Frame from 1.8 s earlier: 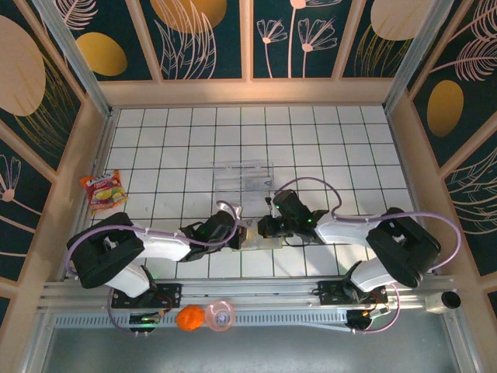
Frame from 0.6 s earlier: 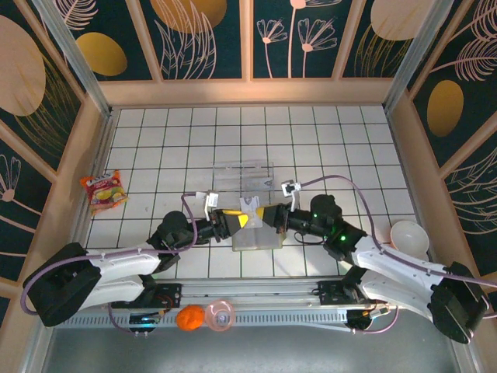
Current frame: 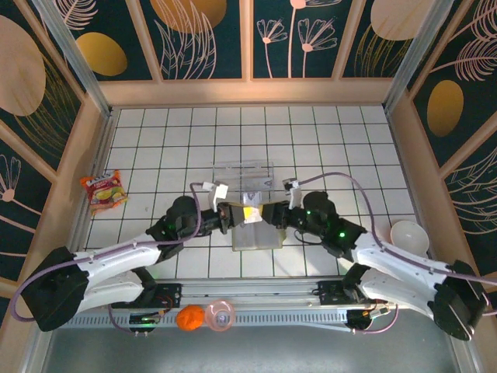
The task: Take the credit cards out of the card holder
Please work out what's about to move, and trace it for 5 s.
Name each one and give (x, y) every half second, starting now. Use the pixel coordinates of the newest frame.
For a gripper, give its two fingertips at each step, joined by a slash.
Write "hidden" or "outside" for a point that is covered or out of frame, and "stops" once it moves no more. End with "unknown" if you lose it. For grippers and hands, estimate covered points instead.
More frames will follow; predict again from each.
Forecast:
white credit card: (252, 208) (273, 176) hidden hidden hidden hidden hidden (259, 185) stops
robot's left gripper: (249, 204)/(249, 204) (269, 173)/(269, 173) (262, 177)/(262, 177) (259, 176)/(259, 177) (257, 177)/(257, 177) (258, 180)/(258, 180) (258, 172)/(260, 179) (229, 127)/(251, 141) (200, 188)/(225, 189) (192, 201)/(207, 197) (206, 212)/(215, 210)
robot's right gripper: (259, 203)/(264, 201) (289, 195)/(295, 194) (297, 196)/(303, 197) (304, 195)/(309, 196) (303, 195)/(309, 196) (304, 195)/(309, 196) (302, 196)/(308, 197) (266, 222)/(275, 220) (236, 234)/(246, 227) (237, 235)/(242, 231) (244, 225)/(244, 225)

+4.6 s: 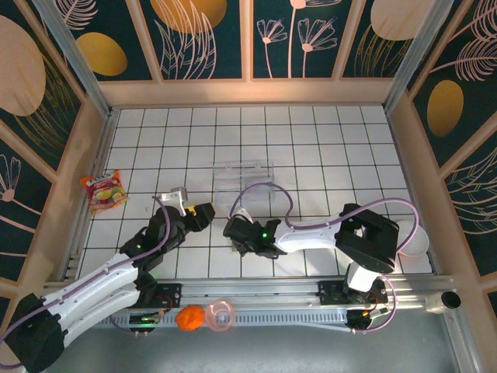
robot's left gripper: (197, 204)/(210, 201) (205, 213)/(216, 211) (202, 213)/(215, 210) (216, 221)/(218, 220) (235, 224)/(236, 224) (267, 232)/(268, 232) (252, 214)/(255, 214) (230, 226)/(236, 226) (230, 228)/(236, 229) (228, 229)/(236, 229) (231, 229)/(240, 231)
robot's right gripper: (239, 233)/(240, 232) (239, 224)/(245, 221) (233, 233)/(241, 228) (241, 229)/(241, 229) (240, 229)/(246, 225) (261, 219)/(269, 217) (262, 227)/(269, 225) (257, 236)/(260, 235) (247, 230)/(254, 227) (240, 231)/(247, 228) (244, 224)/(250, 222)

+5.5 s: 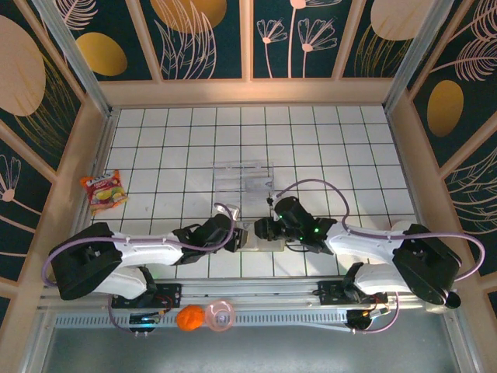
robot's right gripper: (253, 223)/(260, 221) (257, 221)/(264, 219) (253, 223)/(259, 222) (248, 227)/(255, 226) (248, 227)/(255, 227) (249, 228)/(256, 228) (249, 230)/(257, 231) (246, 231)/(255, 232) (250, 224)/(258, 225) (254, 226)/(259, 226) (254, 233)/(259, 231)

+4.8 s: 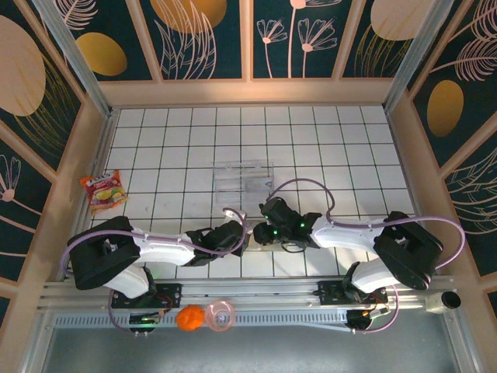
white credit card: (252, 235) (252, 235) (251, 235) (250, 236) (250, 236) (253, 235) (256, 234) (257, 234) (258, 233) (260, 233) (269, 233)
robot's left gripper: (240, 231)/(248, 233) (241, 231)/(248, 233) (235, 231)/(245, 234) (230, 231)/(241, 233) (229, 227)/(241, 229) (243, 223)/(251, 225) (246, 221)/(252, 222) (245, 220)/(250, 222) (245, 221)/(249, 222) stops
robot's right gripper: (253, 231)/(258, 229) (252, 233)/(257, 231) (249, 233)/(256, 231) (248, 234)/(254, 231) (260, 232)/(266, 229) (262, 226)/(269, 225) (257, 225)/(262, 225) (262, 229)/(267, 229) (261, 230)/(265, 230) (264, 229)/(264, 229) (275, 229)/(275, 229)

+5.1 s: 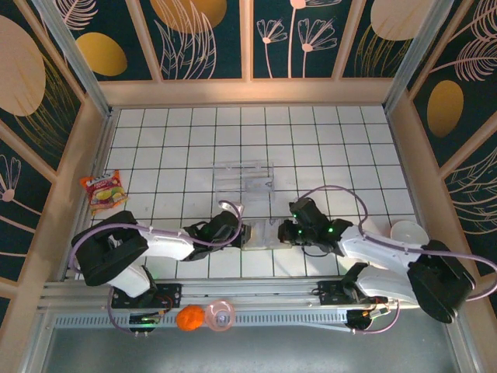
white credit card: (272, 232) (261, 221) (250, 212) (254, 199) (268, 177) (271, 176) hidden hidden hidden hidden hidden
robot's left gripper: (242, 224)/(250, 226) (238, 206)/(249, 209) (243, 208)/(246, 211) (246, 203)/(246, 203) (260, 175)/(261, 175) (266, 177)/(266, 177) (261, 181)/(261, 181) (258, 181)/(258, 181) (257, 181)/(257, 181) (257, 177)/(258, 183) (260, 153)/(263, 160)
robot's right gripper: (278, 229)/(278, 229) (273, 213)/(273, 213) (257, 208)/(257, 208) (261, 206)/(264, 205) (290, 200)/(293, 200) (295, 200)/(297, 200) (298, 199)/(300, 199) (298, 199)/(300, 199) (298, 200)/(300, 200) (298, 200)/(299, 200) (287, 205)/(295, 205)

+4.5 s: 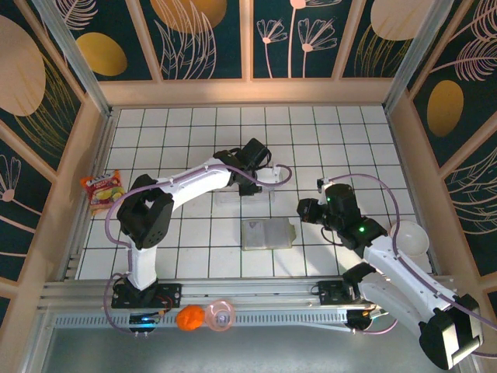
robot's left gripper: (257, 177)/(258, 183) (260, 150)/(263, 157) (211, 164)/(238, 172) (199, 187)/(220, 187) (217, 206)/(228, 206) (233, 228)/(238, 228) (244, 227)/(249, 228) (274, 232)/(278, 233) (259, 211)/(263, 212) (235, 220)/(243, 221) (236, 220)/(243, 221)
robot's right gripper: (298, 200)/(299, 200) (285, 207)/(293, 206) (251, 231)/(261, 226) (246, 235)/(254, 230) (249, 231)/(249, 231) (246, 226)/(246, 226) (248, 223)/(258, 219) (273, 219)/(283, 217) (273, 219)/(277, 219) (261, 235)/(263, 234) (256, 228)/(259, 227)

